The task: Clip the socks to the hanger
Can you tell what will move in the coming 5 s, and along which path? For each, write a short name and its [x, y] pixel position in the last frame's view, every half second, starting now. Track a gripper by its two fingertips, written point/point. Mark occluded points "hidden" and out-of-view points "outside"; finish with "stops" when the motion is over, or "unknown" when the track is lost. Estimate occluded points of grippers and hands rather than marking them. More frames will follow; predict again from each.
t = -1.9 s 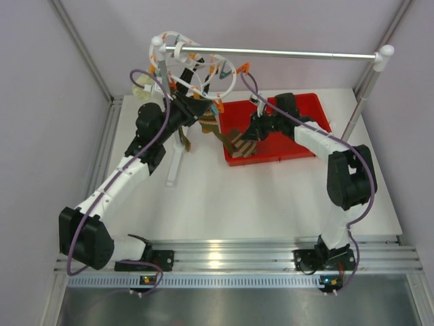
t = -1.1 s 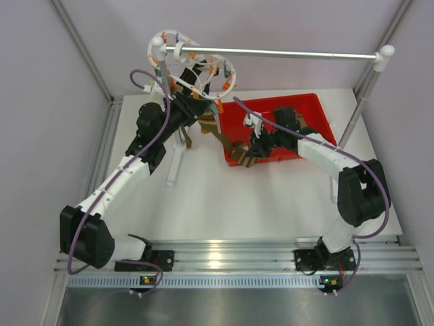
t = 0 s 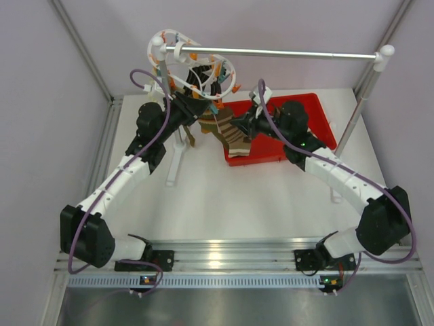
white round clip hanger: [192, 65] [192, 65] [192, 65] [192, 65] [192, 65] [192, 65] [193, 67] [194, 69] [195, 71] stops
brown striped sock: [233, 132] [231, 135] [229, 135] [229, 134] [229, 133] [229, 131] [227, 131] [224, 131] stops
robot's left gripper: [207, 103]/[210, 101] [208, 103]/[210, 101] [208, 104]/[210, 102] [208, 104]/[210, 102] [208, 104]/[210, 102] [208, 104]/[211, 102] [206, 108]/[212, 104] [204, 113]/[209, 108] [202, 116]/[208, 112] [198, 122]/[207, 117] [194, 126]/[203, 123]
robot's right gripper: [230, 120]/[231, 120] [228, 125]/[228, 125] [226, 124]/[226, 123] [225, 124]/[225, 124] [223, 121]/[224, 120] [222, 116]/[222, 115] [221, 117]/[223, 115] [225, 114]/[229, 106] [218, 111]/[223, 102] [219, 121]/[225, 109] [211, 116]/[219, 102]

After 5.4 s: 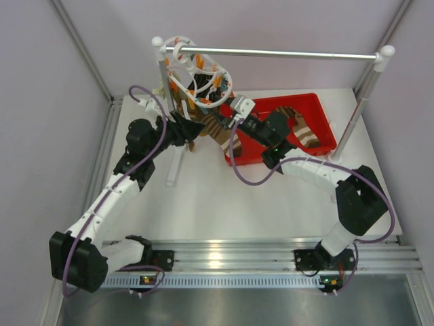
robot's left gripper: [195, 127]/[204, 125] [198, 120]/[205, 118] [195, 114]/[199, 114] [192, 113]/[200, 113] [199, 113]/[208, 115] [202, 115]/[210, 118] [202, 114]/[210, 116] [205, 115]/[210, 116] [208, 112]/[212, 116] [203, 110]/[212, 112] [202, 111]/[213, 111]
robot's right gripper: [207, 107]/[214, 97] [213, 106]/[215, 103] [222, 105]/[224, 102] [227, 123]/[233, 111] [233, 121]/[239, 110] [220, 120]/[226, 105] [214, 125]/[219, 108] [209, 120]/[214, 109] [209, 116]/[212, 110] stops

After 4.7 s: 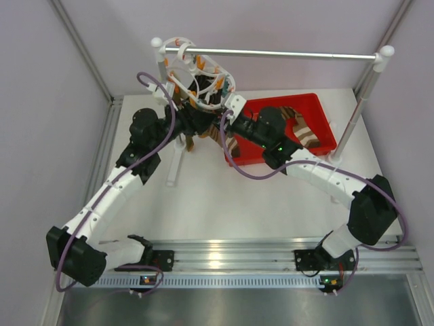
white round clip hanger: [197, 74] [196, 73] [195, 72] [194, 71] [194, 71] [194, 71] [193, 71] [193, 70] [192, 67] stops
robot's left gripper: [206, 113]/[216, 114] [201, 112]/[212, 111] [204, 112]/[213, 111] [206, 112]/[210, 111] [208, 111]/[212, 111] [210, 112]/[214, 112] [208, 112]/[212, 110] [209, 111]/[212, 110] stops
robot's right gripper: [207, 116]/[210, 111] [207, 117]/[210, 111] [206, 117]/[209, 112] [208, 119]/[212, 112] [216, 127]/[220, 117] [213, 117]/[213, 115] [212, 116]/[213, 113] [212, 115]/[213, 112] [224, 126]/[232, 111] [260, 127]/[267, 120] [270, 118]/[276, 113]

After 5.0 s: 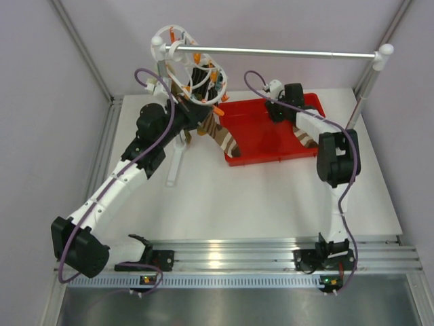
brown striped sock: [300, 126] [297, 129] [289, 134] [279, 141] [279, 141] [277, 138] [273, 136] [273, 142] [274, 142] stops
robot's right gripper: [270, 117]/[276, 112] [276, 120]/[277, 120] [263, 134]/[263, 134] [253, 114]/[255, 113] [257, 135]/[263, 129] [261, 136]/[262, 136] [261, 116]/[261, 115] [272, 149]/[273, 144] [264, 151]/[264, 141] [255, 152]/[254, 142] [254, 148]/[254, 148]

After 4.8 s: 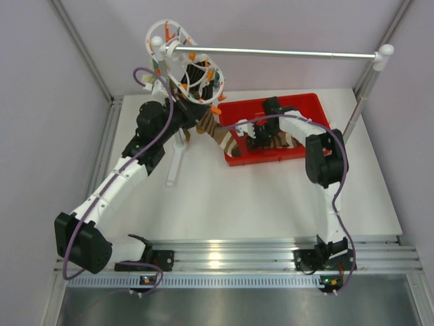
white round clip hanger: [186, 62] [185, 62] [185, 61] [185, 61] [186, 61] [186, 61] [186, 60] [186, 60] [186, 61] [188, 65] [192, 69]
brown striped sock: [275, 141] [281, 142] [279, 137] [251, 139] [243, 137] [237, 136] [235, 137] [234, 136] [232, 136] [232, 133] [231, 131]
robot's left gripper: [207, 106]/[207, 106] [207, 106]/[207, 106] [207, 106]/[207, 106] [208, 105]/[208, 105] [208, 105]/[208, 105] [209, 105]/[209, 105] [209, 105]/[209, 105] [209, 105]/[209, 105] [207, 107]/[211, 104] [201, 115]/[212, 109] [189, 131]/[207, 132]
robot's right gripper: [253, 148]/[253, 147] [257, 137]/[257, 137] [259, 126]/[260, 125] [242, 126]/[243, 125] [235, 118]/[236, 117] [232, 118]/[232, 117] [228, 120]/[229, 120] [226, 115]/[226, 115] [223, 115]/[224, 114] [226, 108]/[226, 107] [231, 110]/[238, 102]

